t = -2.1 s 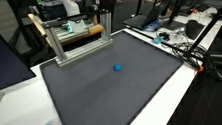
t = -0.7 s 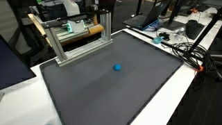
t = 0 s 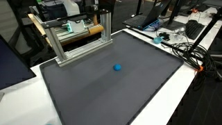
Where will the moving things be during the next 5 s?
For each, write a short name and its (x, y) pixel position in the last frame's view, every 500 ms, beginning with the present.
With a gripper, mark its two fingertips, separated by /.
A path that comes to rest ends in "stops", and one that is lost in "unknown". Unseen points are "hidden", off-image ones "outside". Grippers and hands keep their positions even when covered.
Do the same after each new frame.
gripper: outside outside outside (91, 3)/(104, 1) (90, 6)/(102, 3) (89, 7)/(101, 4) (89, 9)/(100, 7) (89, 11)/(100, 9) (91, 12)/(98, 10) (92, 11)/(98, 10) (91, 10)/(98, 9)

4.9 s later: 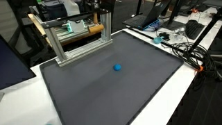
wooden roller with handle: (95, 22) (95, 23) (94, 23) (97, 20) (105, 20) (115, 22) (124, 24) (125, 25) (120, 31) (114, 39) (117, 47)
gripper: (92, 10)/(98, 9) (90, 11)/(98, 9) (90, 11)/(97, 9) (91, 8)/(97, 6) (107, 2)/(113, 1) (122, 6)/(128, 4) (123, 9)/(129, 7) (122, 11)/(128, 9) (112, 22)/(119, 20) (109, 27)/(115, 25) (114, 36)/(120, 34)

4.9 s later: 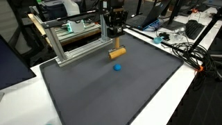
wooden roller with handle: (117, 47) (116, 52) (115, 56) (117, 56) (117, 57) (118, 58) (118, 59) (119, 60) (115, 54) (114, 53) (116, 55)
gripper: (114, 34)/(120, 32) (113, 42)/(119, 40) (112, 45)/(117, 43) (113, 46)/(119, 43) (113, 47)/(119, 44) (114, 48)/(119, 45) (115, 49)/(120, 46) (115, 49)/(121, 46) (109, 41)/(115, 38) (109, 45)/(115, 42) (110, 46)/(115, 44)

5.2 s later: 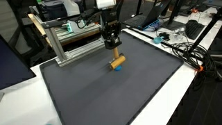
wooden roller with handle: (116, 56) (117, 57) (116, 57) (117, 58) (119, 59) (120, 61) (118, 61) (115, 58) stops
gripper: (111, 46)/(117, 43) (112, 47)/(117, 44) (112, 47)/(117, 44) (113, 48)/(118, 45) (115, 49)/(120, 46) (117, 51)/(122, 48) (114, 51)/(120, 48) (110, 48)/(116, 45) (110, 48)/(115, 45) (111, 49)/(117, 46) (113, 49)/(118, 46)

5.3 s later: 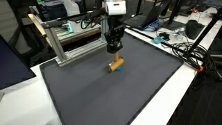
wooden roller with handle: (116, 59) (115, 59) (116, 57) (115, 57) (116, 58) (117, 59) (119, 60) (120, 59) (121, 58) (118, 59) (117, 58)

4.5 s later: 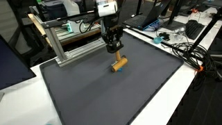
wooden roller with handle: (118, 59) (117, 58) (116, 57) (115, 57) (114, 55) (114, 54) (114, 57) (116, 58) (119, 60) (121, 61) (121, 59)
gripper: (113, 49)/(118, 46) (113, 48)/(118, 45) (113, 48)/(117, 45) (112, 47)/(116, 44) (110, 44)/(116, 42) (109, 43)/(115, 40) (110, 47)/(116, 44) (112, 48)/(117, 45) (114, 49)/(120, 46) (117, 52)/(123, 49) (116, 47)/(122, 44)

